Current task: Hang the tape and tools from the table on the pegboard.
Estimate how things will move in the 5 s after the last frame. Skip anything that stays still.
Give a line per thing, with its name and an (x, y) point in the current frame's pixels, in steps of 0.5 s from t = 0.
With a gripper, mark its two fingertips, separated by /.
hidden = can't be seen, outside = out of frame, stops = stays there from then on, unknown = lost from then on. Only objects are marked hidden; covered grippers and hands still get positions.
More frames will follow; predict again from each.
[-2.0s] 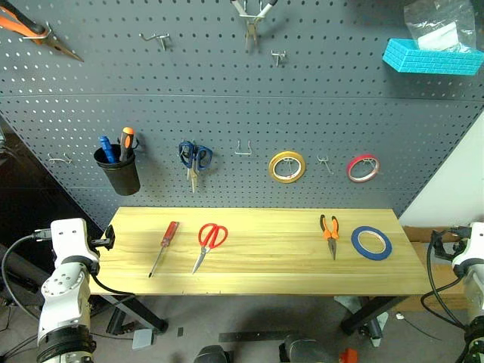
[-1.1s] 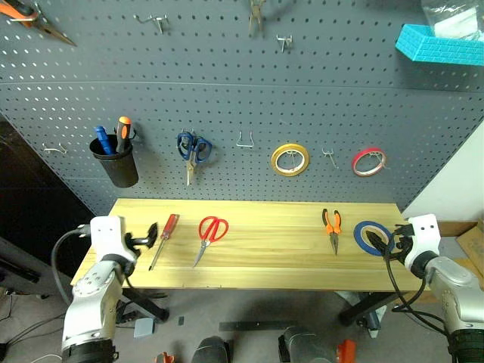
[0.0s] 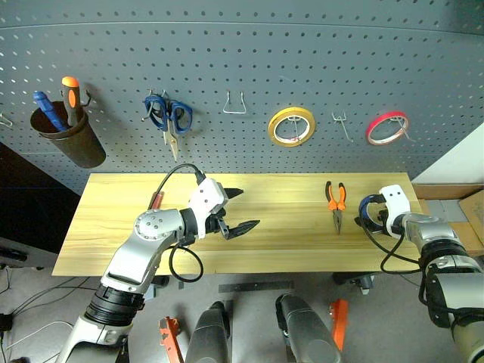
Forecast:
blue tape roll: (377, 213) (368, 210) (391, 195) (359, 151) (343, 142) (336, 138) (336, 138) (336, 138) (330, 137) (338, 136) (351, 140)
orange and black pliers: (337, 205) (336, 206) (334, 204) (334, 204) (332, 203) (330, 203) (329, 205) (327, 207) (303, 204) (279, 127) (245, 63)
red-handled scissors: (194, 218) (199, 217) (195, 217) (194, 218) (196, 218) (200, 218) (200, 218) (200, 218) (198, 216) (200, 216) (206, 214)
left gripper: (260, 221)/(244, 191) (267, 223)/(252, 191) (274, 210)/(258, 177) (274, 200)/(256, 166) (258, 206)/(242, 172) (237, 217)/(226, 185) (237, 218)/(225, 186) (237, 220)/(224, 188) (226, 205)/(206, 178) (202, 184)/(177, 162) (199, 182)/(171, 159)
right gripper: (356, 220)/(376, 208) (358, 225)/(368, 216) (379, 219)/(384, 209) (347, 176)/(351, 167) (329, 186)/(346, 177) (321, 213)/(353, 206) (321, 213)/(344, 208) (322, 213)/(336, 209) (300, 213)/(310, 210) (279, 143)/(288, 139) (242, 84)/(254, 80)

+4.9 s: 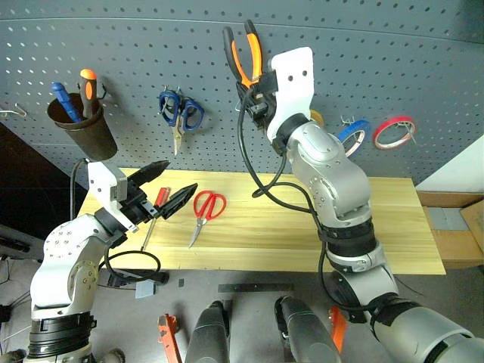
orange and black pliers: (247, 68) (237, 42) (245, 65) (252, 86) (254, 93) (252, 93) (250, 93) stops
red-handled scissors: (206, 214) (208, 213) (209, 213) (210, 213) (210, 213) (210, 213) (210, 213) (208, 209) (203, 190) (182, 138) (176, 131)
left gripper: (198, 184)/(170, 161) (203, 175)/(175, 152) (210, 173)/(182, 149) (213, 174)/(185, 151) (217, 182)/(190, 161) (213, 197)/(188, 181) (209, 211)/(187, 201) (204, 216)/(191, 212) (201, 200)/(191, 195) (186, 154)/(172, 147) (181, 145)/(166, 138)
right gripper: (244, 89)/(256, 85) (234, 64)/(247, 61) (242, 90)/(253, 86) (247, 115)/(262, 110) (243, 143)/(276, 130) (239, 178)/(269, 158) (235, 212)/(263, 186) (237, 230)/(263, 198) (253, 221)/(271, 185) (258, 216)/(274, 179) (253, 196)/(273, 157)

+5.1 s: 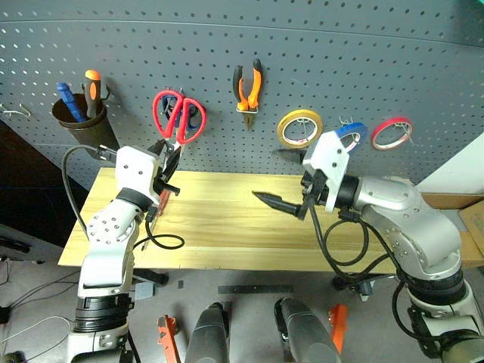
blue tape roll: (344, 142) (347, 142) (349, 141) (349, 141) (346, 137) (347, 136) (354, 138) (355, 141) (353, 141) (348, 142) (346, 142)
red-handled scissors: (176, 132) (176, 128) (175, 123) (177, 122) (176, 117) (173, 117) (177, 117) (180, 117) (181, 118) (179, 121) (176, 123)
red-handled screwdriver: (156, 216) (156, 216) (154, 216) (157, 216) (153, 214) (144, 212) (113, 171) (71, 77) (60, 60) (59, 109) (57, 111)
left gripper: (181, 146)/(166, 139) (188, 163)/(163, 154) (197, 185)/(160, 173) (161, 203)/(127, 198) (166, 205)/(142, 201) (152, 199)/(141, 197) (124, 156)/(107, 154) (82, 60)/(56, 54) (68, 17)/(34, 14) (119, 49)/(63, 38) (190, 88)/(146, 70)
right gripper: (252, 191)/(273, 151) (249, 186)/(271, 149) (248, 194)/(271, 160) (216, 210)/(247, 185) (211, 203)/(239, 176) (216, 192)/(242, 163) (233, 189)/(254, 152) (226, 179)/(246, 134) (227, 171)/(249, 128) (239, 173)/(260, 131) (253, 177)/(275, 137)

